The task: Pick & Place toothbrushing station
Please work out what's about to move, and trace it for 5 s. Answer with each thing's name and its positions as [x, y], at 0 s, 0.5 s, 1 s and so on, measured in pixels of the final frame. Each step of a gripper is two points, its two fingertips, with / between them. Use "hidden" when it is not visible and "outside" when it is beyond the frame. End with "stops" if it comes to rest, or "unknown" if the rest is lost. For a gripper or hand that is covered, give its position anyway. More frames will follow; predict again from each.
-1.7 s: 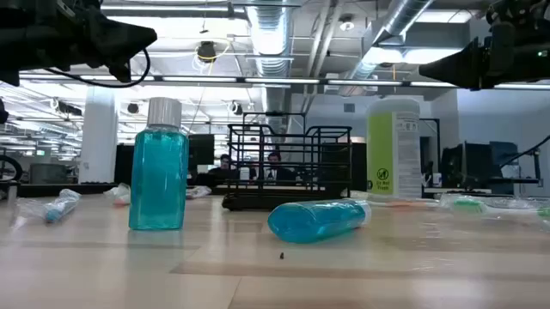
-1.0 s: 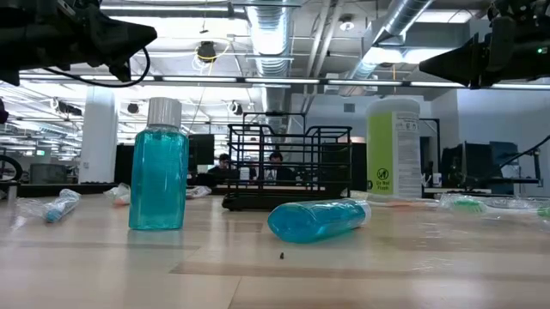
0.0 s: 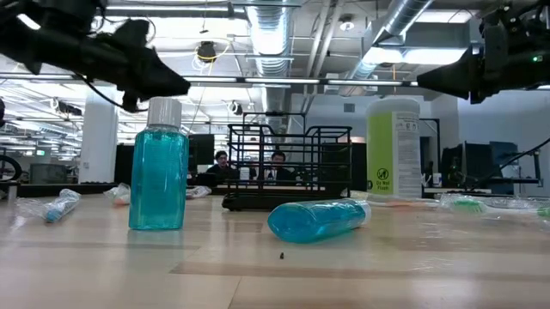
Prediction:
wrapped pale green toothbrush: hidden hidden hidden hidden hidden hidden hidden hidden hidden [152, 140] [178, 113]
wrapped blue toothbrush: [53, 207] [53, 207] [53, 207] [53, 207] [53, 207] [53, 207] [53, 207] [49, 206] [38, 205] stops
wrapped orange toothbrush: [125, 197] [125, 197] [125, 197] [125, 197] [125, 197] [125, 197] [125, 197] [119, 196] [101, 195] stops
robot's left gripper: [189, 93]/[192, 88] [184, 126]/[191, 120] [165, 145]/[174, 139] [156, 153]/[165, 148] [141, 166]/[151, 162] [135, 186]/[147, 181] [142, 189]/[159, 181] [154, 187]/[161, 184] [159, 184]/[160, 184] [179, 129]/[180, 129] [211, 60]/[211, 59]
robot's right gripper: [418, 80]/[418, 83] [418, 84]/[418, 86] [418, 83]/[418, 86] [418, 87]/[419, 90] [418, 89]/[419, 91] [418, 89]/[419, 92] [418, 91]/[419, 94] stops

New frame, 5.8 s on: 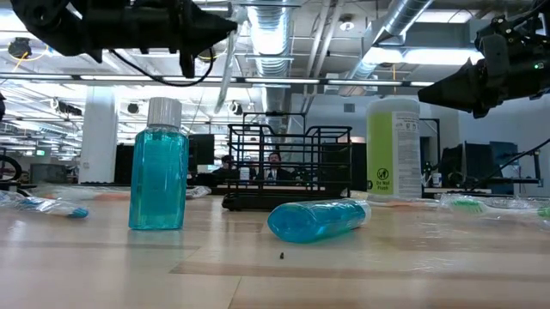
wrapped pale green toothbrush: [229, 58] [238, 58] [243, 59] [249, 67] [258, 92] [257, 115] [253, 124] [253, 132] [258, 135] stops
robot's left gripper: [237, 25]/[237, 24] [246, 25]/[246, 24] [246, 23]/[246, 22] [253, 27]/[253, 26] [264, 54]/[264, 54] [261, 75]/[261, 74] [258, 82]/[258, 81] [260, 99]/[260, 99] [259, 102]/[260, 98] [256, 91]/[259, 84] [218, 101]/[223, 97]

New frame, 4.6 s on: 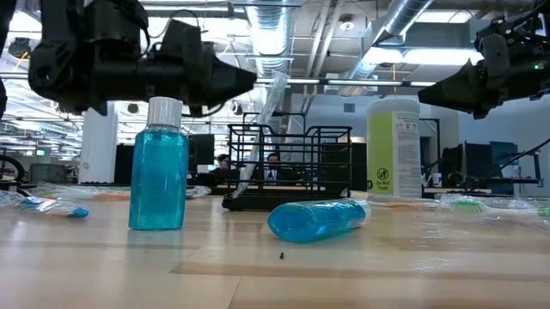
wrapped purple toothbrush: [186, 193] [186, 193] [186, 193] [186, 193] [186, 193] [186, 193] [186, 193] [186, 193] [187, 191] [190, 167] [205, 89]
robot's left gripper: [251, 84]/[254, 77] [211, 106]/[216, 102] [197, 150]/[204, 146] [199, 181]/[205, 178] [192, 179]/[199, 177] [190, 180]/[198, 177] [189, 183]/[198, 180] [189, 193]/[198, 190] [193, 192]/[194, 191] [207, 158]/[207, 158] [225, 47]/[225, 47]
robot's right gripper: [418, 95]/[419, 99] [418, 95]/[419, 99] [418, 95]/[419, 99] [418, 95]/[419, 99] [418, 95]/[419, 99] [418, 95]/[419, 99] [418, 95]/[419, 99] [418, 95]/[419, 99] [418, 95]/[419, 99] [418, 94]/[419, 98] [418, 69]/[418, 75]

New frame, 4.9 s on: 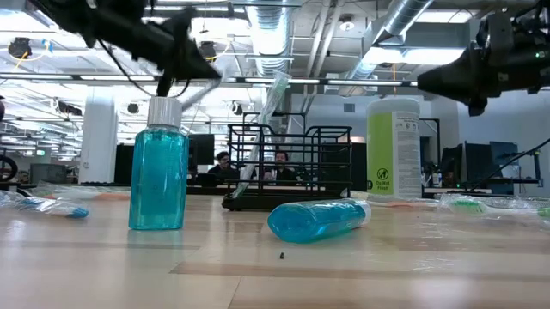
wrapped purple toothbrush: [197, 96] [236, 60] [276, 25] [293, 11] [295, 11] [297, 12] [298, 16] [298, 22] [301, 26] [321, 38] [331, 53]
robot's left gripper: [222, 70]/[222, 70] outside outside outside outside outside outside outside outside outside outside
robot's right gripper: [418, 78]/[418, 84] [421, 36]/[419, 44] [383, 12]/[382, 20] outside/[343, 0] outside outside outside outside outside outside [330, 27]/[330, 27]

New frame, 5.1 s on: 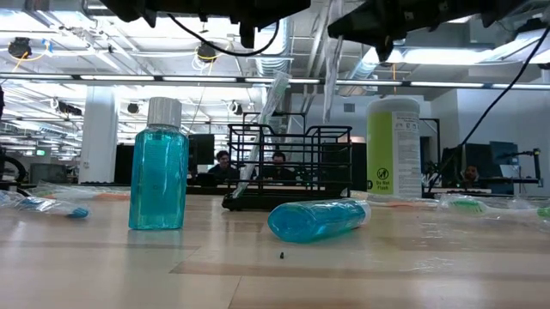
wrapped purple toothbrush: [333, 57] [331, 93] [325, 115] [319, 130] stops
robot's left gripper: outside outside [309, 4]/outside [310, 4]/outside [310, 5]/outside [309, 6]/[310, 0] [310, 5]/outside [294, 3]/outside outside [197, 42]/[182, 18] [208, 74]/[189, 49]
robot's right gripper: [329, 32]/[329, 32] [327, 57]/[327, 57] [313, 84]/[313, 84] [308, 102]/[308, 103] [309, 106]/[310, 108] [307, 102]/[311, 108] [313, 77]/[317, 86] [330, 72]/[331, 81] [347, 46]/[344, 59] [370, 7]/[361, 27] [373, 5]/[363, 24]

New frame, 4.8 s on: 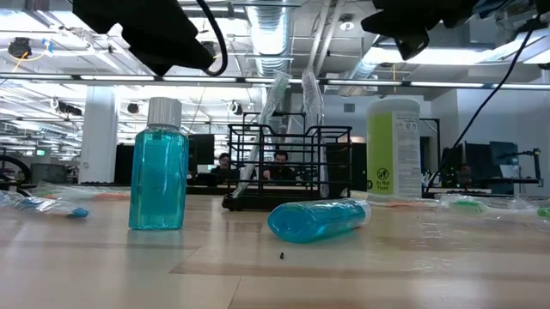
blue mouthwash bottle: [160, 166] [160, 166] [161, 166] [162, 166] [164, 161] [182, 130] [228, 60] [261, 49] [272, 70] [275, 88] [277, 108]
robot's left gripper: [207, 64]/[191, 40] [196, 101]/[180, 84] [181, 126]/[166, 108] [182, 124]/[168, 107] [184, 133]/[175, 123] [197, 91]/[190, 77] [230, 39]/[227, 23] [270, 38]/[271, 27] [274, 54]/[276, 44] [275, 68]/[278, 60] [288, 89]/[292, 83]
robot's right gripper: [373, 4]/[363, 24] [373, 7]/[363, 26] [373, 7]/[363, 26] [369, 12]/[361, 29] [369, 12]/[361, 29] [369, 12]/[361, 29] [369, 11]/[361, 29] [368, 11]/[359, 29] [364, 12]/[357, 30] stops

